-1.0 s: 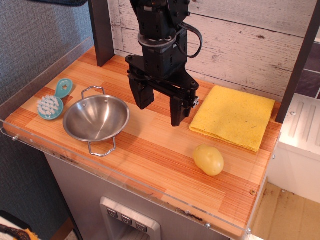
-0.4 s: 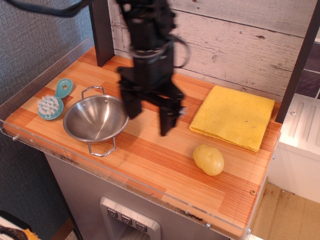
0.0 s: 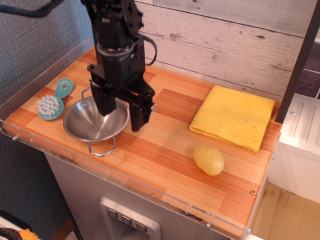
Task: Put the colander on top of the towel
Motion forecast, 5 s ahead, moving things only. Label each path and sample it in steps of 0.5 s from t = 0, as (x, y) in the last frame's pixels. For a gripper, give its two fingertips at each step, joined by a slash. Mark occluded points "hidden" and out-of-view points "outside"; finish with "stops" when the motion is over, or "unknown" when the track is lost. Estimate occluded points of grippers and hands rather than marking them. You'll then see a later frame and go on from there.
steel two-handled colander: (97, 119) (97, 119) (101, 116) (110, 112) (126, 114) (184, 95) (217, 100) (225, 107) (234, 111) stops
black robot gripper: (107, 113)/(137, 130) (113, 124)/(140, 139) (120, 130)/(134, 137) (128, 121)/(138, 128) (144, 115)/(151, 119) (205, 100)/(213, 104) (238, 106)/(246, 110) (235, 107)/(253, 116) (207, 88)/(244, 101) (146, 79)/(179, 89) (129, 83)/(159, 94)

